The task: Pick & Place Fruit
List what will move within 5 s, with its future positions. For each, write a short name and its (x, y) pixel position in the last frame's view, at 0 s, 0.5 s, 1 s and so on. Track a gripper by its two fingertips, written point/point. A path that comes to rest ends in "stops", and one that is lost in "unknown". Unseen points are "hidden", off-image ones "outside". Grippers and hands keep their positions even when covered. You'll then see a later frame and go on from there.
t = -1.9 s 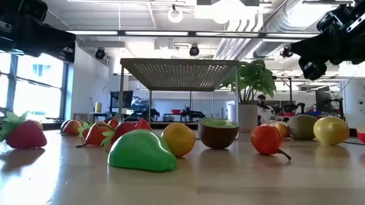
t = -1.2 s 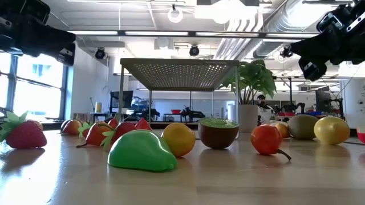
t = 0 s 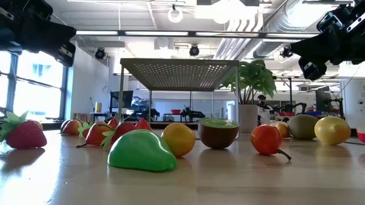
robot's left gripper: (72, 28)/(72, 28) (82, 18)/(82, 18) (88, 11)/(88, 11) (101, 2)/(101, 2) (108, 5)/(108, 5) stops
robot's right gripper: (290, 50)/(290, 50) (289, 38)/(289, 38) (277, 23)/(276, 23) (270, 15)/(270, 15) (281, 38)/(281, 38) (274, 53)/(274, 53) (266, 41)/(266, 41) (279, 44)/(279, 44) (292, 58)/(292, 58) (294, 59)/(294, 59) (301, 88)/(296, 90)

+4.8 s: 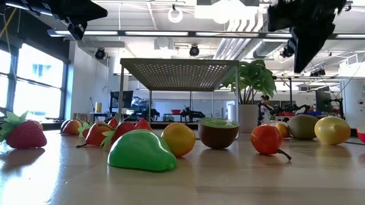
robot's left gripper: (108, 5)/(108, 5) (108, 5)/(108, 5) (108, 5)/(108, 5) (108, 6)/(108, 6) (108, 6)/(108, 6) (108, 6)/(108, 6) outside outside outside (96, 9)/(96, 9) (98, 9)/(98, 9)
robot's right gripper: (299, 75)/(298, 76) (310, 95)/(296, 96) (308, 106)/(292, 107) (314, 123)/(296, 123) (312, 130)/(295, 127) (293, 113)/(278, 113) (251, 65)/(246, 72) (250, 45)/(249, 51) (238, 36)/(238, 36) (210, 20)/(210, 20) outside

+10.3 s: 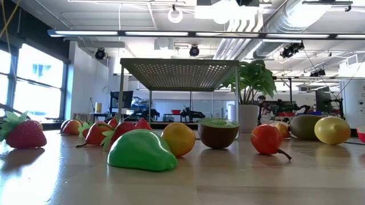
blue and black colander: hidden hidden hidden hidden (2, 14) (30, 16) (80, 14) (123, 15) (145, 20) (167, 32) (175, 45)
robot's left gripper: outside outside outside outside outside outside outside outside outside (168, 18)/(168, 18) (174, 34)/(174, 34)

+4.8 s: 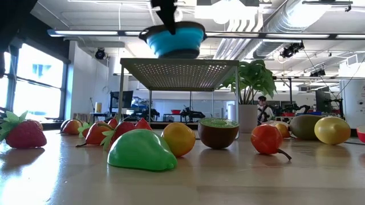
blue and black colander: (174, 41) (178, 50) (181, 57) stops
robot's left gripper: (173, 30)/(173, 30) (177, 37)/(177, 38) (178, 48)/(178, 48) (178, 48)/(178, 49) (178, 48)/(178, 49) (179, 48)/(178, 49) (181, 48)/(181, 49) (181, 38)/(181, 38) outside outside outside

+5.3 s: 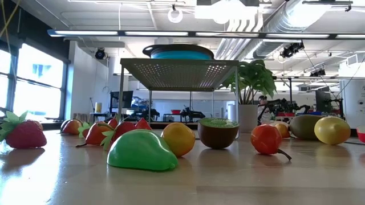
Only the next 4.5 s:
robot's right gripper: outside outside outside outside outside outside (258, 3)/(258, 3) (281, 41)/(281, 41) (291, 71)/(291, 71) (306, 93)/(306, 93)

